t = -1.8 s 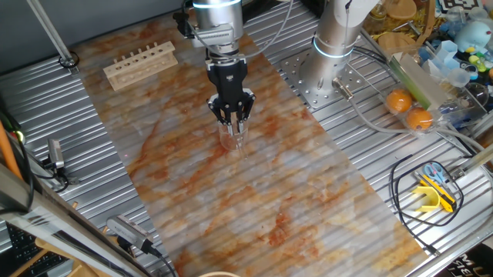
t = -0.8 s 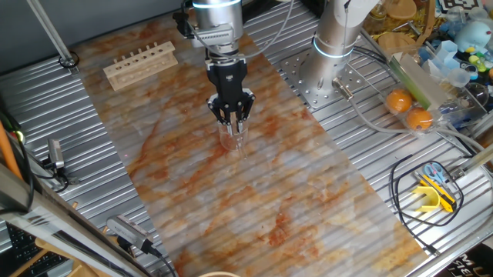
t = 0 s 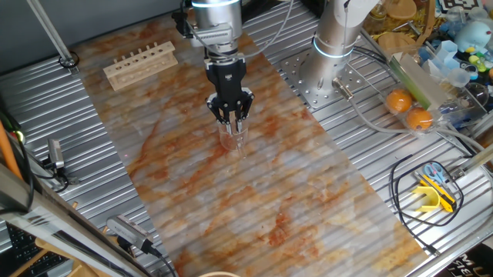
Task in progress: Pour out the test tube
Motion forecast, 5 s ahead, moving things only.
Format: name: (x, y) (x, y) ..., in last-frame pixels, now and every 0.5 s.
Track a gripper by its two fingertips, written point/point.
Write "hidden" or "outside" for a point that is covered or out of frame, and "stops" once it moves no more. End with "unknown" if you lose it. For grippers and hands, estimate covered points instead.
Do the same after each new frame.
clear glass test tube: (236, 141) (236, 141) (236, 142) (236, 141) (236, 139) (235, 136) (234, 135) (233, 135) (232, 133) stops
gripper: (236, 130)/(232, 131) (236, 130)/(231, 131) (236, 130)/(231, 131) (236, 129)/(231, 130) (236, 127)/(231, 128) (233, 123)/(228, 124) (232, 122)/(227, 123) stops

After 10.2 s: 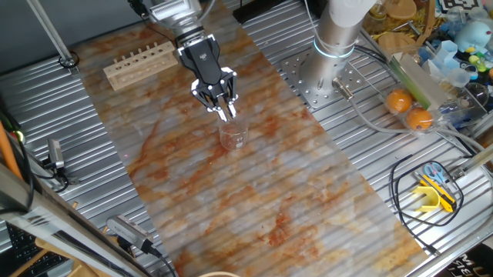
clear glass test tube: (230, 125) (230, 125) (230, 124) (231, 124) (232, 124) (233, 125) (234, 127) (234, 125) (232, 119) (229, 114) (226, 106)
gripper: (231, 117)/(227, 119) (232, 116)/(227, 119) (232, 116)/(227, 118) (233, 116)/(228, 118) (233, 115)/(228, 118) (234, 114)/(230, 117) (233, 115)/(228, 117) (234, 114)/(229, 116) (233, 114)/(228, 115) (231, 108)/(226, 110) (225, 97)/(220, 99)

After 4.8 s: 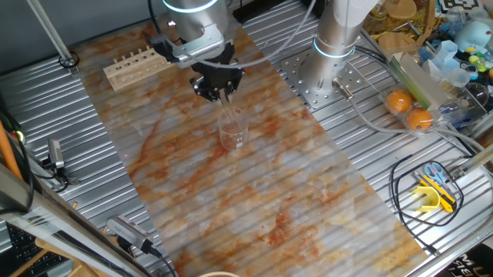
clear glass test tube: (228, 110) (223, 99) (215, 88) (206, 80) (201, 78) (196, 74) hidden hidden hidden hidden hidden
gripper: (226, 99)/(221, 101) (220, 86)/(215, 89) (210, 72)/(206, 75) (199, 65)/(194, 67) (195, 63)/(191, 65) (194, 64)/(190, 66) (193, 59)/(188, 61) (177, 55)/(173, 57) (169, 49)/(165, 52) stops

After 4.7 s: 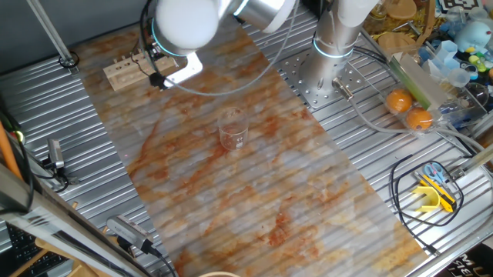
gripper: (169, 48)/(165, 50) (169, 48)/(165, 50) (163, 32)/(159, 34) (154, 30)/(150, 32) (149, 31)/(145, 33) (146, 31)/(142, 33) (146, 30)/(142, 32) (140, 21)/(136, 23) (129, 22)/(125, 24) (132, 25)/(128, 27) (134, 24)/(129, 26)

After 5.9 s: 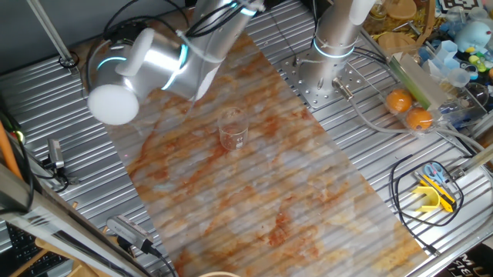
gripper: (136, 23)/(132, 24) (141, 21)/(137, 22) (147, 22)/(142, 22) (151, 24)/(147, 24) (152, 24)/(148, 25) (153, 25)/(149, 25) (154, 26)/(149, 26) (154, 26)/(150, 26) (154, 27)/(150, 28) stops

